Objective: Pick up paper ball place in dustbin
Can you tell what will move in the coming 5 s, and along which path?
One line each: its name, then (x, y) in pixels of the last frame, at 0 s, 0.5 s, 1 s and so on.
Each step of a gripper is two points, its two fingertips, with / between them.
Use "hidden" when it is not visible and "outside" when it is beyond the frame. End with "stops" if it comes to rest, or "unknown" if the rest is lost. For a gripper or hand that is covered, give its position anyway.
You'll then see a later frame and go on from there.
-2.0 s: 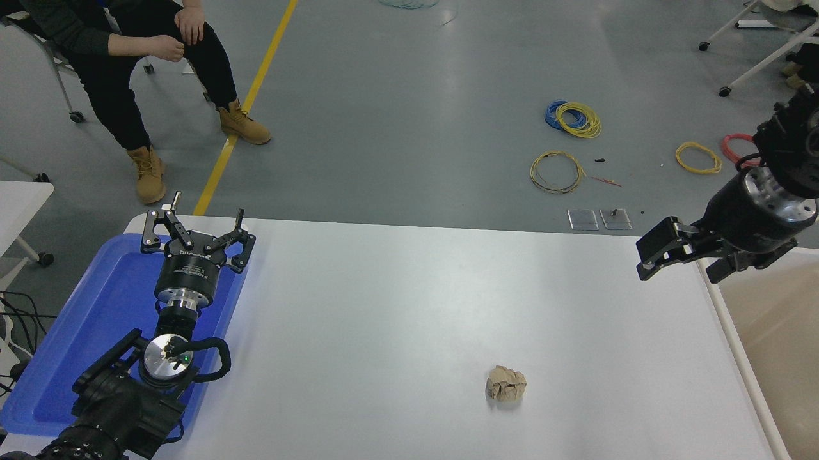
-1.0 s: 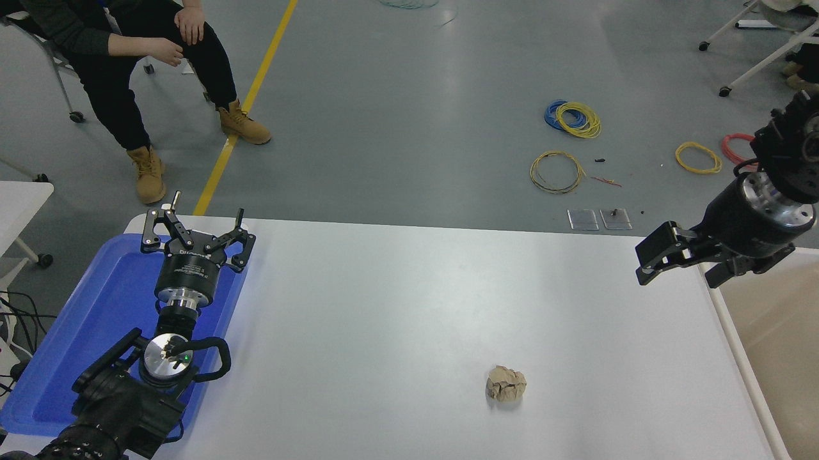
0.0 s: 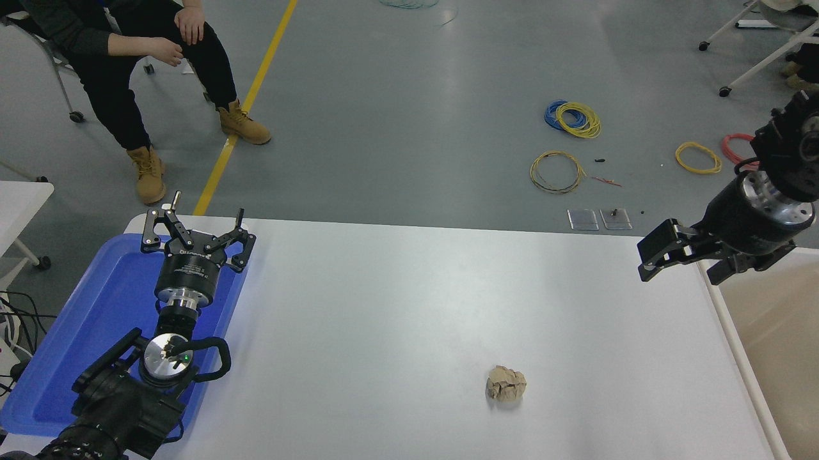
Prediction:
crumpled brown paper ball: (505, 385) (505, 385) (505, 385) (505, 385) (505, 385) (505, 385) (505, 385) (505, 385) (502, 380) (513, 354) (568, 294)
robot's right gripper: (646, 273)/(711, 277) (633, 262)/(696, 273) (595, 268)/(653, 279) (531, 299)/(584, 303) (505, 338)/(556, 340) (487, 361)/(537, 365) (485, 366)/(532, 373) (487, 375)/(528, 382) (504, 381)/(504, 381) (516, 348)/(516, 348) (563, 300)/(563, 300)

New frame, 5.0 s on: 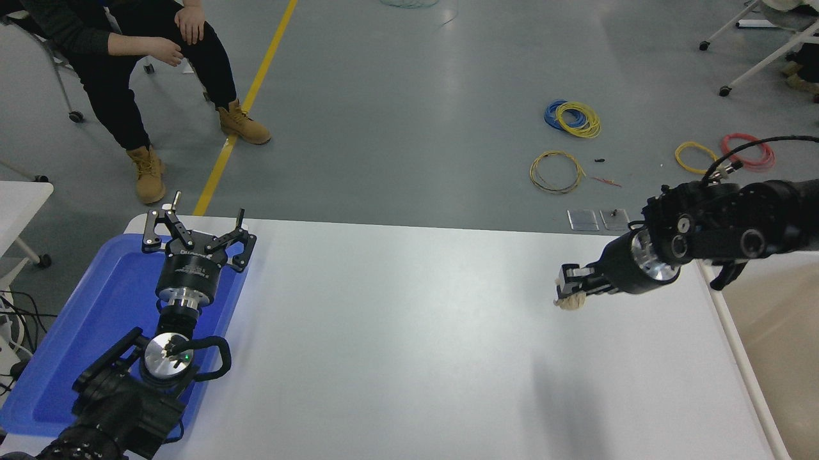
crumpled brown paper ball: (569, 293) (609, 243) (623, 220) (626, 220) (670, 218) (777, 228) hidden (814, 284) (816, 298) hidden hidden
robot's right gripper: (564, 298)/(564, 298) (608, 242)/(608, 242) (621, 216)/(621, 216) (624, 215)/(624, 215) (673, 212)/(673, 212) (780, 223)/(780, 223) outside outside outside outside outside

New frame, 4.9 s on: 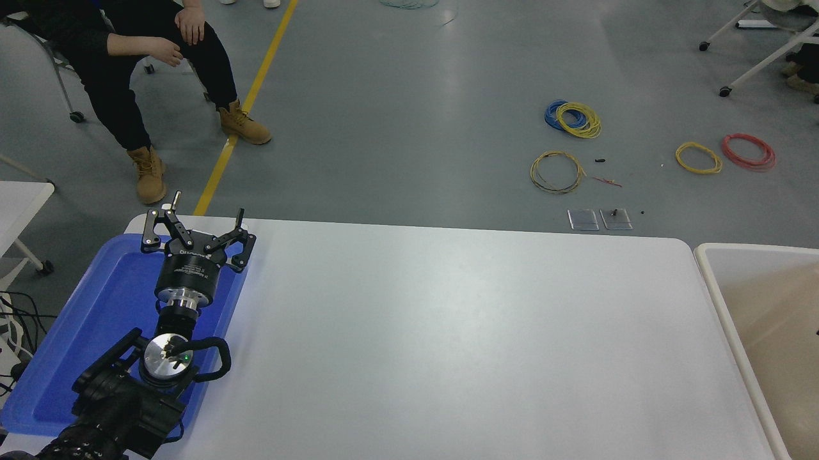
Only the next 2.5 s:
robot's right gripper: outside outside (785, 228)/outside (731, 142)/(726, 190) (726, 109)/(688, 153) (727, 149)/(678, 184)

